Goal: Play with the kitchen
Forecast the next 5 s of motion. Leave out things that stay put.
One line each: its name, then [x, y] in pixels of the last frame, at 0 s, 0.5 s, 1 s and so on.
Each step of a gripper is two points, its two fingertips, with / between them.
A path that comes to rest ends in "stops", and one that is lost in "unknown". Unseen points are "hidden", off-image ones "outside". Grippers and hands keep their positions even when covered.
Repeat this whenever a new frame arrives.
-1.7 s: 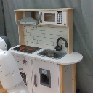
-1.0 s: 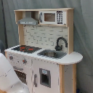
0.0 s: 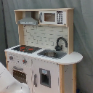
robot gripper: outside outside [2, 70]/[5, 77] [6, 67]/[9, 75] [9, 65]/[13, 73] [10, 64]/[14, 71] [10, 63]/[15, 71] [11, 64]/[16, 72] [14, 65]/[18, 74] [16, 66]/[20, 76] [18, 67]/[21, 77]

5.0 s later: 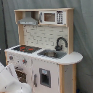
white toy oven door with window: [20, 79] [20, 79] [20, 79] [20, 79] [20, 79] [20, 79] [20, 79] [20, 79] [20, 79] [19, 79] [18, 80]
robot gripper: [18, 67]/[21, 77] [19, 67]/[21, 77] [19, 65]/[20, 75] [18, 65]/[19, 74] [19, 65]/[19, 74] [17, 65]/[17, 74] [18, 64]/[18, 74] [20, 64]/[20, 73] [21, 65]/[21, 72] [21, 67]/[21, 71] [19, 70]/[19, 72]

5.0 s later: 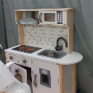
white toy oven door with window: [18, 80] [16, 80] [15, 81] [12, 81] [9, 82] [7, 81] [6, 81] stops
robot gripper: [19, 70]/[19, 72] [17, 71]/[17, 72] [15, 71]/[15, 73] [10, 72]/[10, 73] [6, 72]/[6, 73] [4, 72]/[4, 74] [2, 72]/[2, 74] [2, 70]/[2, 76] [1, 68]/[1, 78] outside outside

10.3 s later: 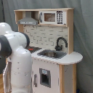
robot gripper: [1, 58]/[0, 67] [2, 61]/[0, 70] [3, 64]/[0, 73] [4, 64]/[1, 73] [6, 64]/[2, 73] [8, 65]/[5, 73] [11, 66]/[9, 73] [13, 65]/[11, 73] [14, 65]/[13, 73] [16, 64]/[14, 73] [18, 64]/[17, 73]

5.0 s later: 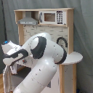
robot gripper: [18, 64]/[17, 73] [21, 62]/[20, 72] [24, 61]/[24, 70] [25, 61]/[25, 70] [26, 61]/[26, 70] [26, 61]/[27, 70] [25, 61]/[26, 70] [24, 63]/[25, 72] [22, 66]/[22, 74] [20, 68]/[20, 77] [17, 70]/[18, 79]

